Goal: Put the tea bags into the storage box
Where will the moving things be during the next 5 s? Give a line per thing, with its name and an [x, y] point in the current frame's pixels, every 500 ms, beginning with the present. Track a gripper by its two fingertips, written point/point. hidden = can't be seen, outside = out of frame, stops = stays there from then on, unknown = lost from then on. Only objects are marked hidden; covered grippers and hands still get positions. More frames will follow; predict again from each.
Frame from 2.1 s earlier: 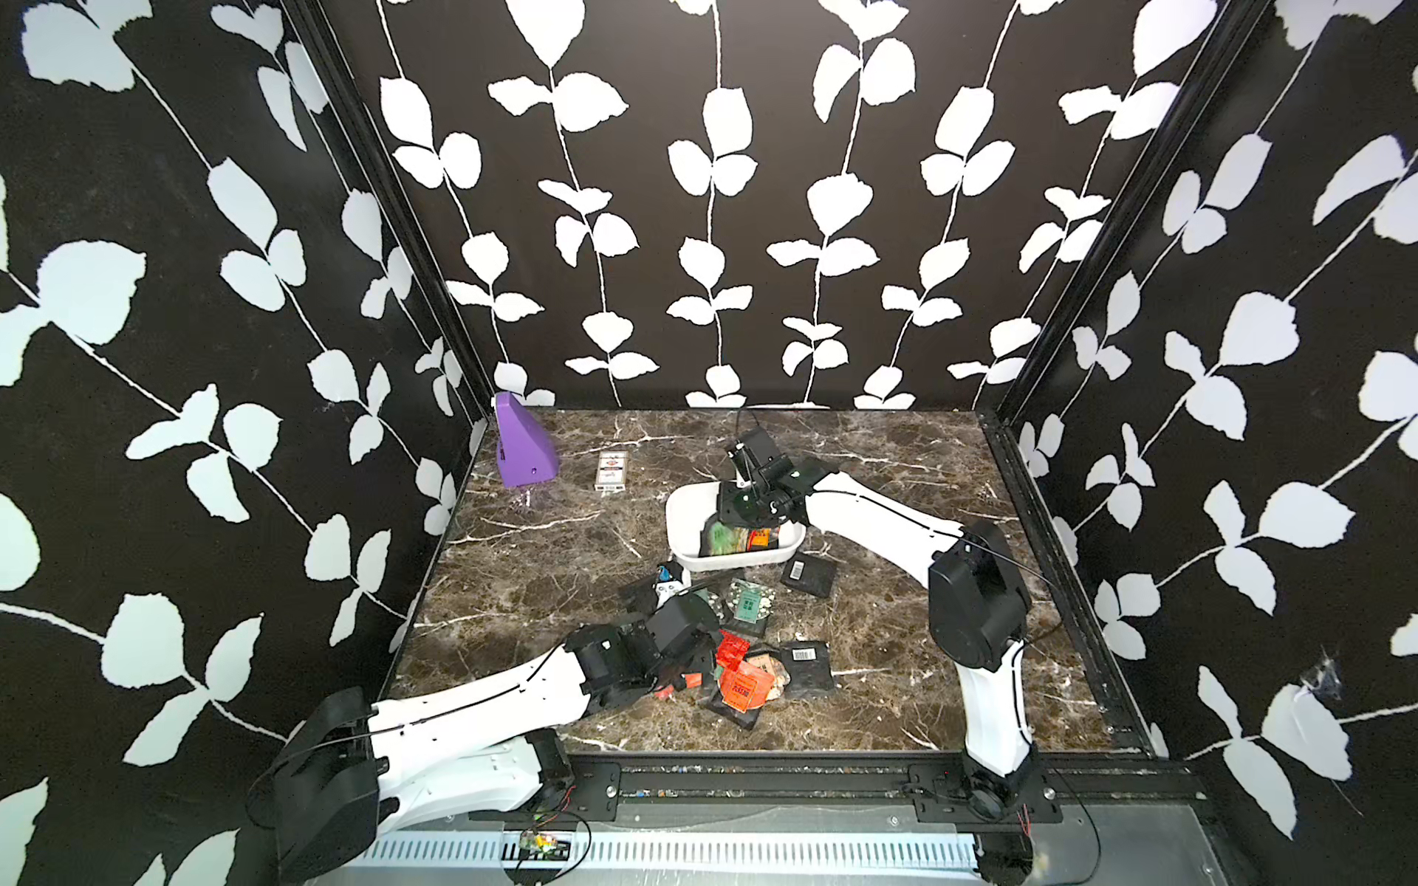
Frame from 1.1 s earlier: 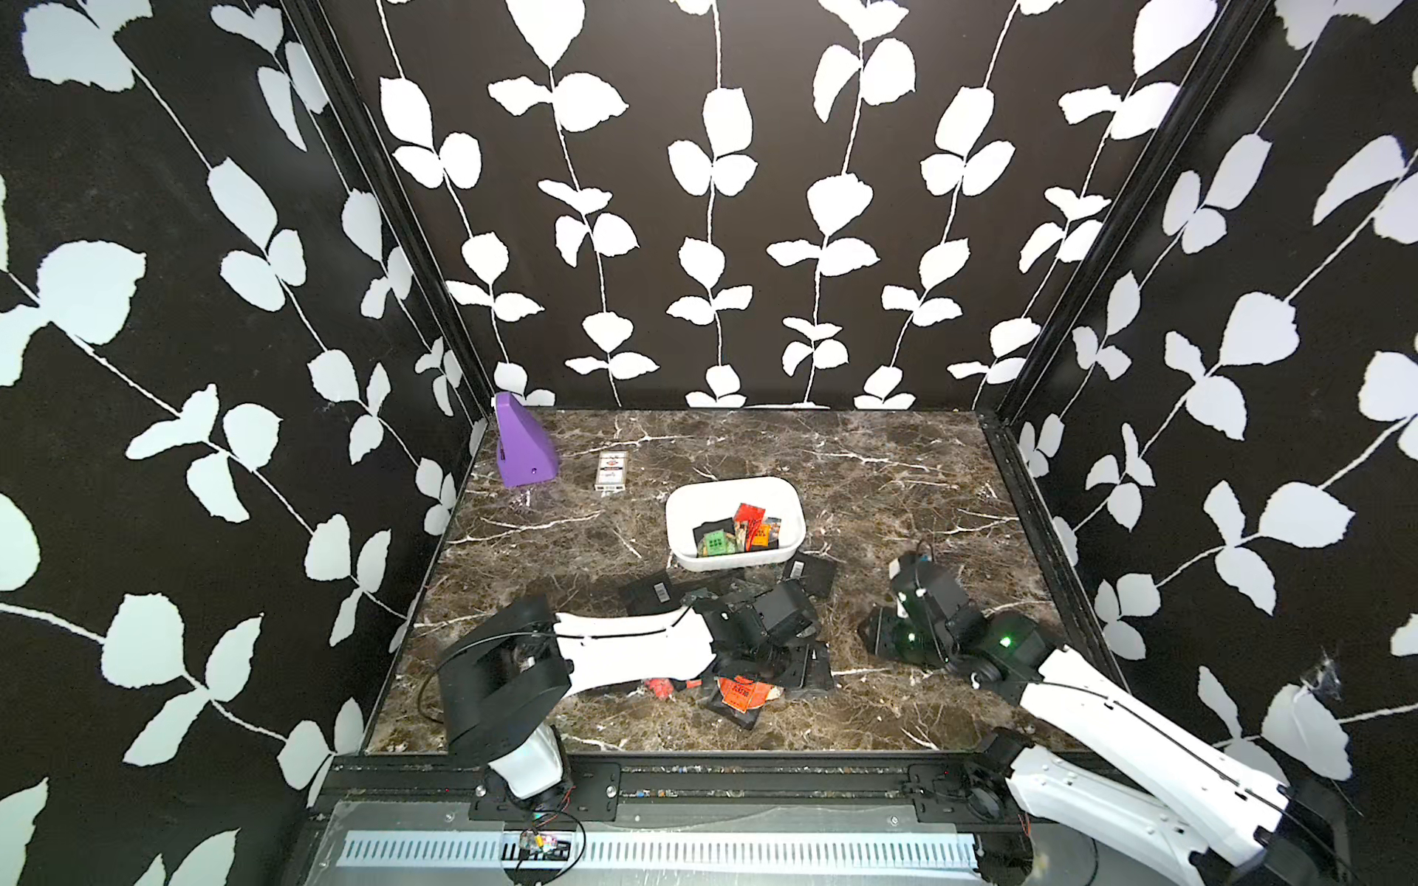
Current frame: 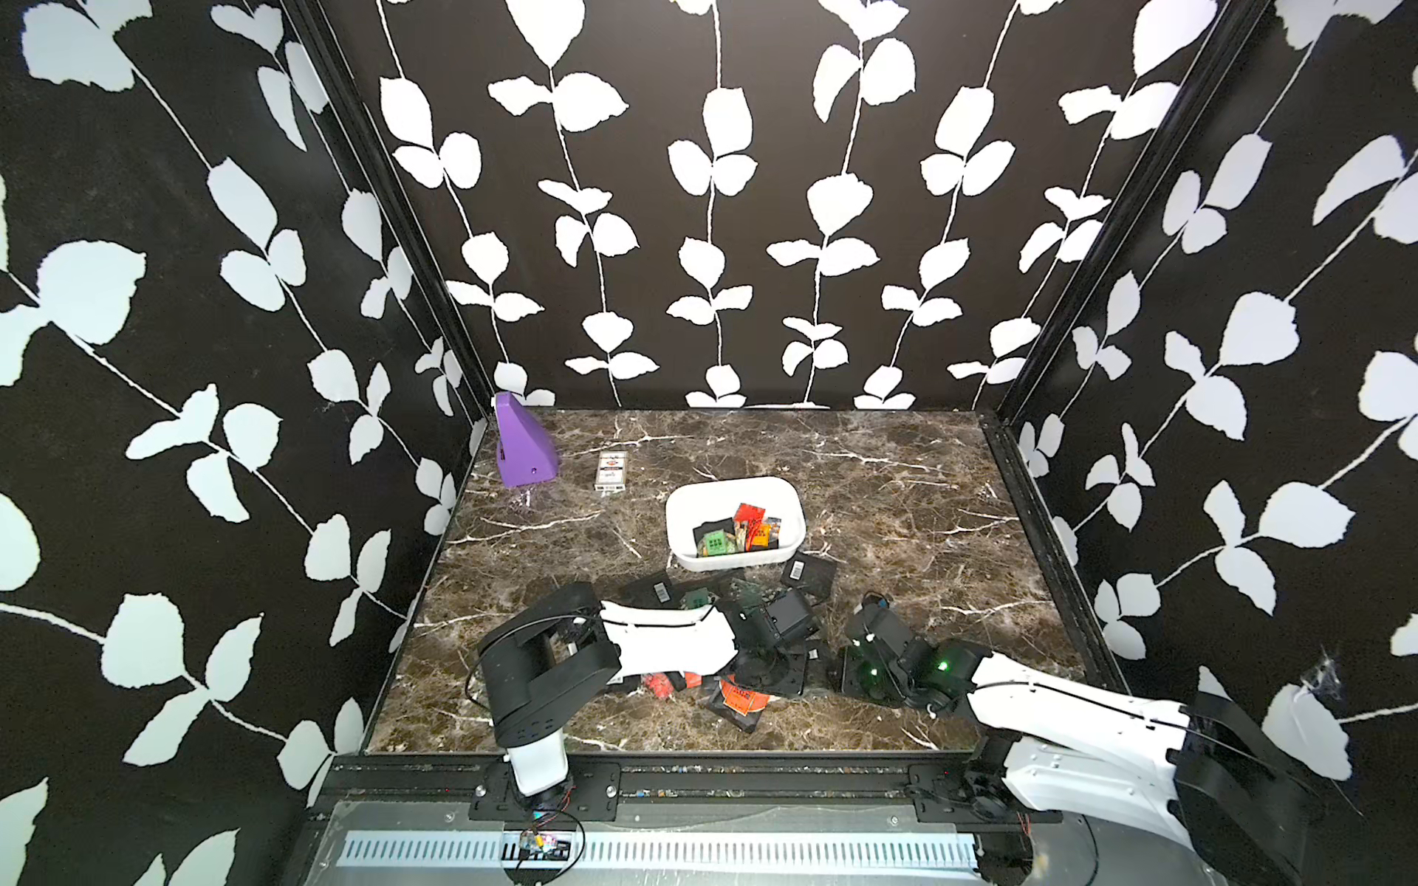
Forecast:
black tea bag with barcode: [804, 664] [811, 664] [811, 664] [829, 640] [818, 591] [774, 533] [760, 525] stops
robot's left gripper: [792, 684]/[792, 684] [792, 683]/[792, 683] [792, 683]/[792, 683] [801, 671]/[801, 671] [733, 621]/[733, 621] [689, 649]/[705, 647] [706, 679]/[712, 678] [723, 692]/[723, 692] [726, 707]/[726, 707] stops
robot's right gripper: [828, 673]/[847, 679] [817, 667]/[834, 673] [819, 669]/[825, 671] [837, 670]/[837, 670] [842, 588]/[842, 588] [768, 527]/[768, 527] [763, 513]/[781, 517] [797, 528]/[820, 532] [788, 665]/[809, 669] [764, 677]/[782, 682] [764, 681]/[782, 687]

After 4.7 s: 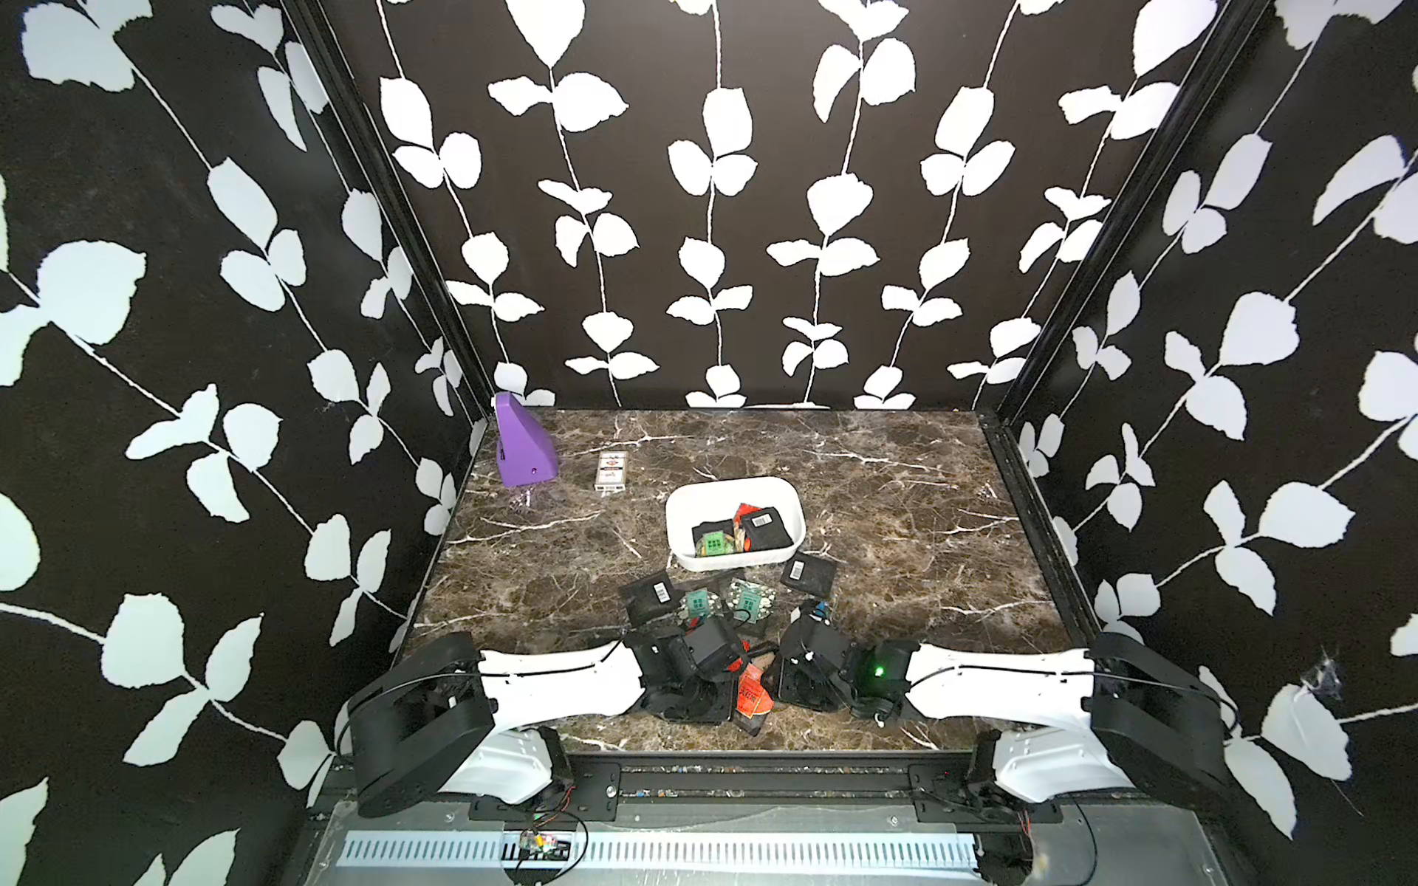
tea bag with orange label: [749, 693] [750, 693] [753, 693] [785, 674] [809, 586] [758, 531] [724, 524] stops
robot's left gripper: [728, 711]/[728, 711] [729, 710]/[730, 710] [730, 710]/[730, 710] [734, 689]/[740, 689] [722, 658]/[731, 657] [720, 669]/[727, 668] [723, 669]/[727, 669] [743, 669]/[743, 669] [764, 670]/[764, 670] [770, 679]/[770, 679] [769, 682]/[769, 682]
robot's right gripper: [763, 680]/[780, 685] [766, 683]/[783, 688] [770, 688]/[770, 688] [792, 670]/[792, 670] [836, 579]/[837, 579] [751, 507]/[751, 507] [737, 509]/[750, 513] [808, 510]/[828, 514] [826, 654]/[848, 658] [804, 665]/[825, 672] [796, 667]/[815, 674]

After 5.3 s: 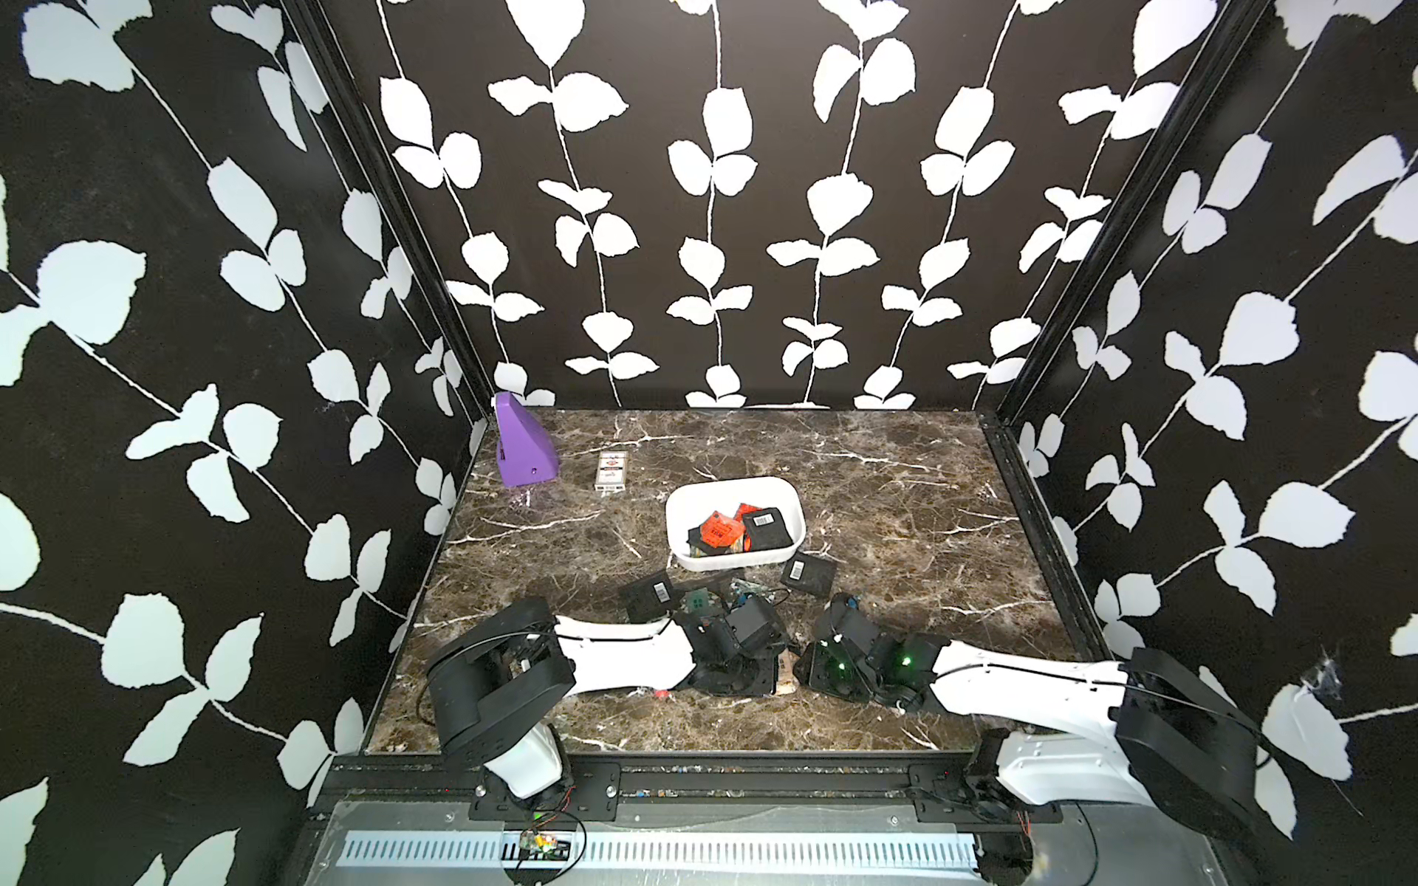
tea bag with beige label: [778, 667] [778, 667] [787, 667] [806, 592] [766, 532] [737, 525] stops
robot's left gripper: [768, 683]/[768, 683] [768, 683]/[768, 683] [772, 684]/[772, 684] [745, 620]/[764, 621] [676, 639]/[704, 636] [673, 644]/[700, 640] [700, 622]/[711, 621] [741, 623]/[741, 623] stops
robot's right gripper: [795, 669]/[814, 676] [788, 665]/[799, 669] [801, 672]/[801, 672] [840, 599]/[840, 599] [765, 511]/[765, 511] [744, 516]/[752, 518] [775, 493]/[792, 495] [817, 608]/[836, 612] [781, 612]/[799, 618] [773, 610]/[790, 616] [763, 600]/[779, 606]

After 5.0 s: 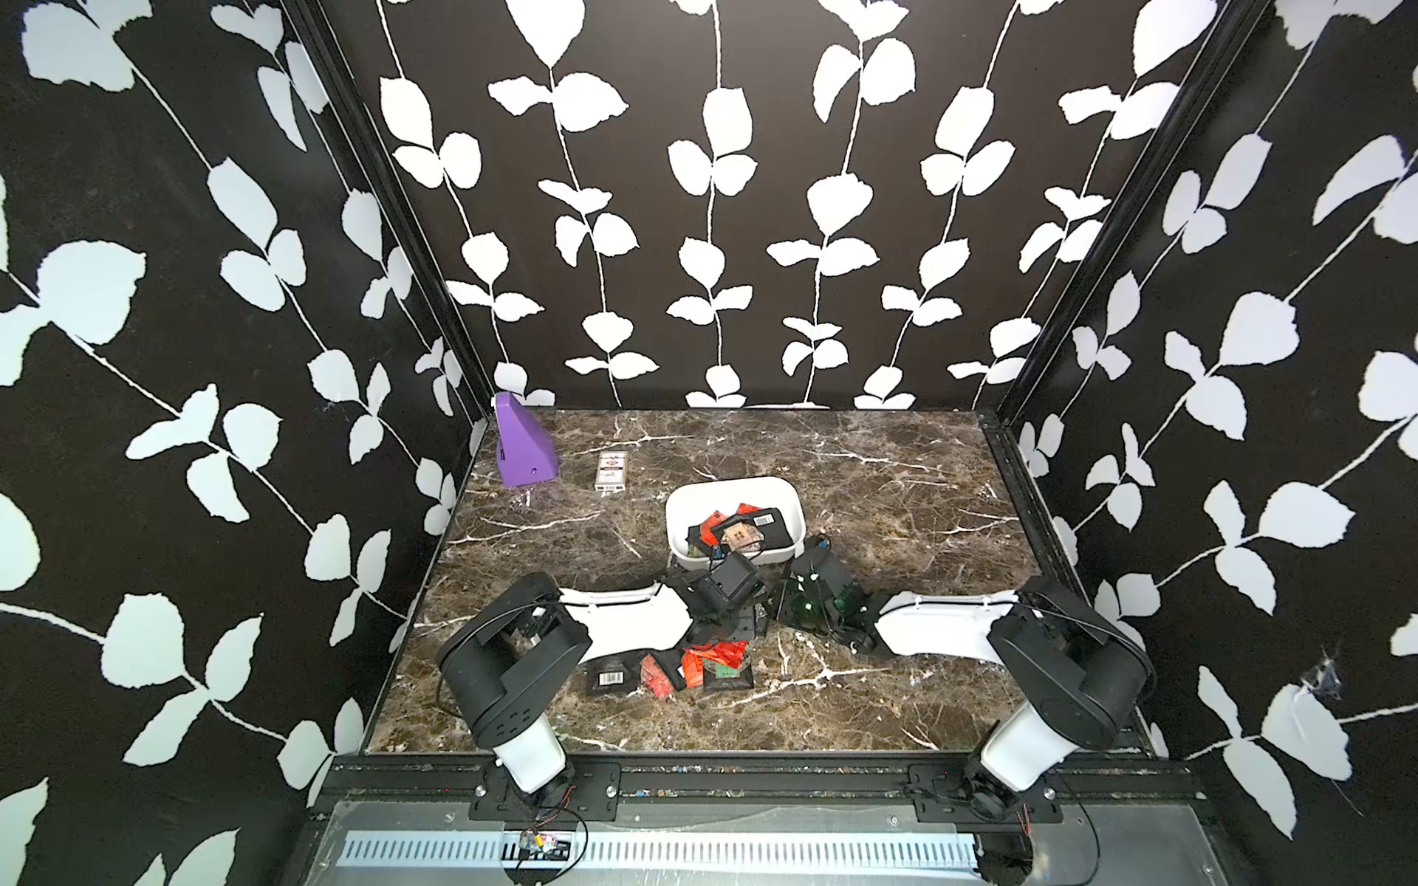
tea bag with teal label: [749, 605] [753, 605] [758, 605] [768, 565] [766, 531] [729, 521] [738, 532] stops
robot's left gripper: [738, 620]/[738, 620] [739, 620]/[739, 620] [739, 621]/[739, 621] [731, 583]/[732, 583] [681, 611]/[688, 610] [677, 637]/[691, 634] [683, 648]/[694, 646] stops
robot's right gripper: [763, 600]/[779, 606] [759, 597]/[768, 601] [767, 604]/[767, 604] [813, 587]/[813, 587] [769, 515]/[770, 515] [735, 511]/[740, 512] [790, 497]/[813, 502] [784, 624]/[806, 629] [748, 653]/[769, 661] [738, 645]/[751, 651] [731, 643]/[740, 646]

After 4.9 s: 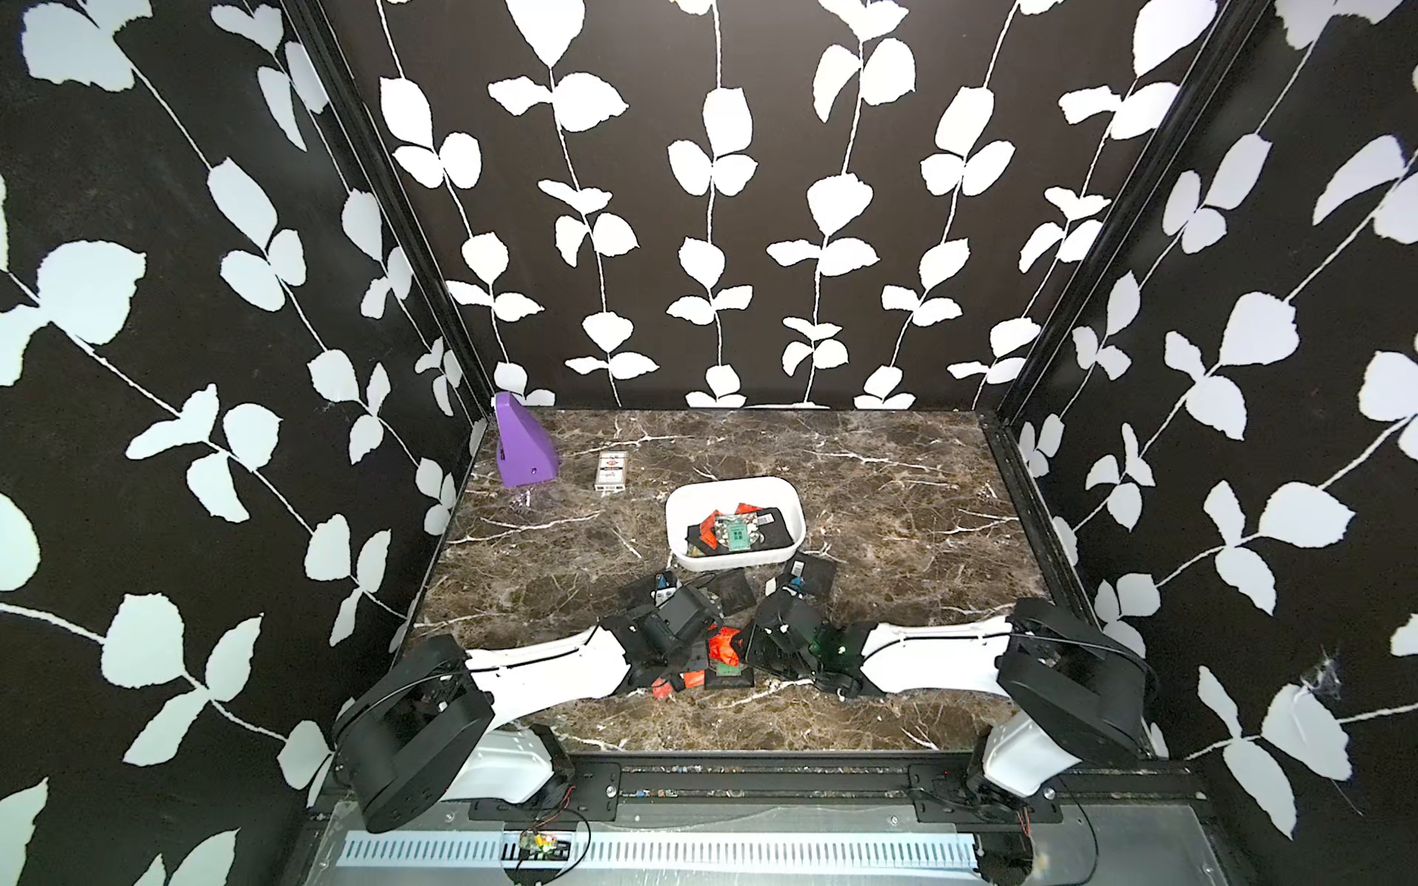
shiny red tea bag: [720, 645] [722, 645] [778, 593] [759, 520] [711, 527] stops
robot's left gripper: [692, 647]/[692, 647] [693, 644]/[693, 644] [686, 599]/[700, 598] [687, 637]/[695, 636] [685, 641]/[693, 639] [688, 641]/[694, 639] [712, 655]/[712, 655] [727, 653]/[727, 653] [731, 662]/[731, 662] stops
robot's right gripper: [732, 642]/[742, 646] [736, 643]/[736, 643] [803, 590]/[803, 590] [748, 501]/[748, 501] [713, 513]/[713, 513] [758, 499]/[777, 502] [796, 606]/[816, 609] [767, 661]/[786, 666] [771, 661]/[789, 668] [764, 665]/[781, 672] [756, 671]/[773, 678]

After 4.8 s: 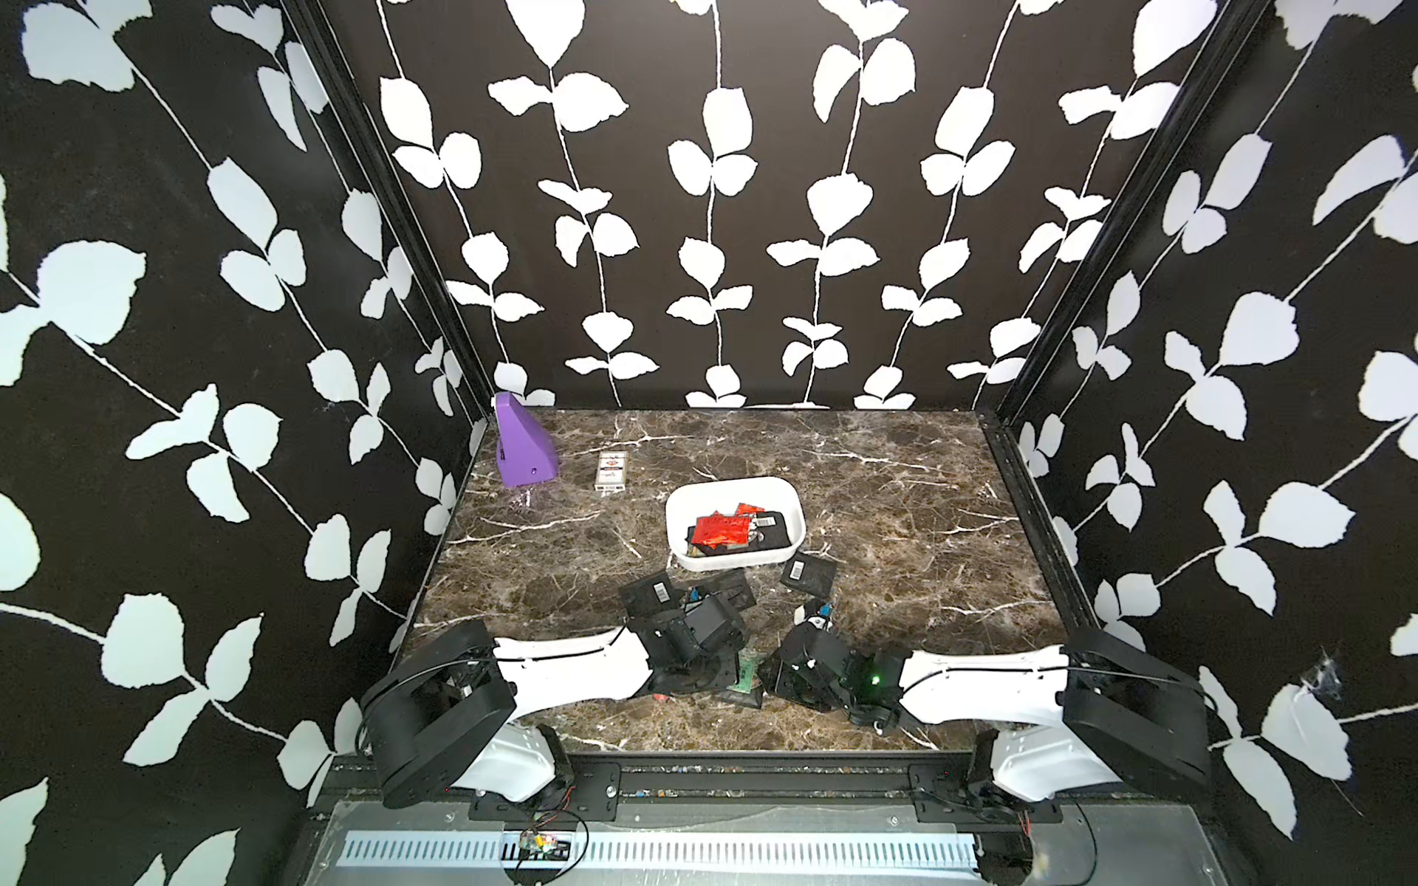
tea bag with green label: [742, 673] [742, 673] [742, 673] [749, 667] [789, 609] [758, 553] [723, 526] [716, 528] stops
robot's left gripper: [727, 669]/[727, 669] [728, 669]/[728, 669] [728, 669]/[728, 669] [726, 668]/[726, 668] [689, 618]/[705, 616] [677, 653]/[699, 649] [674, 670]/[696, 664] [685, 669]/[702, 665] [699, 666]/[702, 666] [721, 660]/[721, 660] [711, 651]/[711, 651]
robot's right gripper: [759, 671]/[776, 678] [749, 671]/[764, 677] [747, 672]/[755, 675] [760, 675]/[761, 675] [802, 617]/[802, 617] [775, 528]/[775, 528] [739, 526]/[739, 526] [736, 513]/[760, 519] [777, 556]/[802, 561] [806, 650]/[832, 656] [760, 665]/[783, 670]

